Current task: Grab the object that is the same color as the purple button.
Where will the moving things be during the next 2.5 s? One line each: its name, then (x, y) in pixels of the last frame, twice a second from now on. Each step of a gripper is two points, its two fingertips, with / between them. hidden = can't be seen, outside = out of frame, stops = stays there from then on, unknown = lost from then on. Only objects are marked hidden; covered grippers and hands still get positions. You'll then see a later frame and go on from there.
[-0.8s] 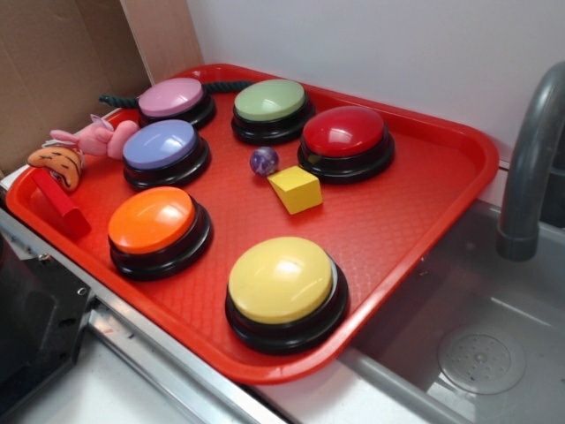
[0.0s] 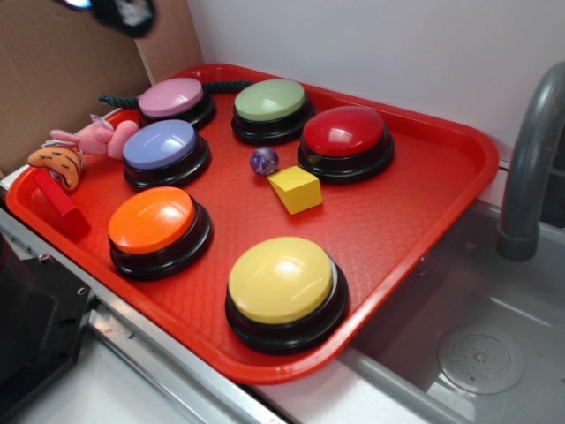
yellow wedge block: (297, 188) (297, 188) (297, 188) (297, 188) (303, 194) (310, 201)
robot's right gripper: (85, 6)/(132, 23) (203, 66)/(252, 87) (225, 107)/(273, 126) (227, 130)/(275, 149) (236, 148)/(281, 167) (247, 159)/(281, 175)

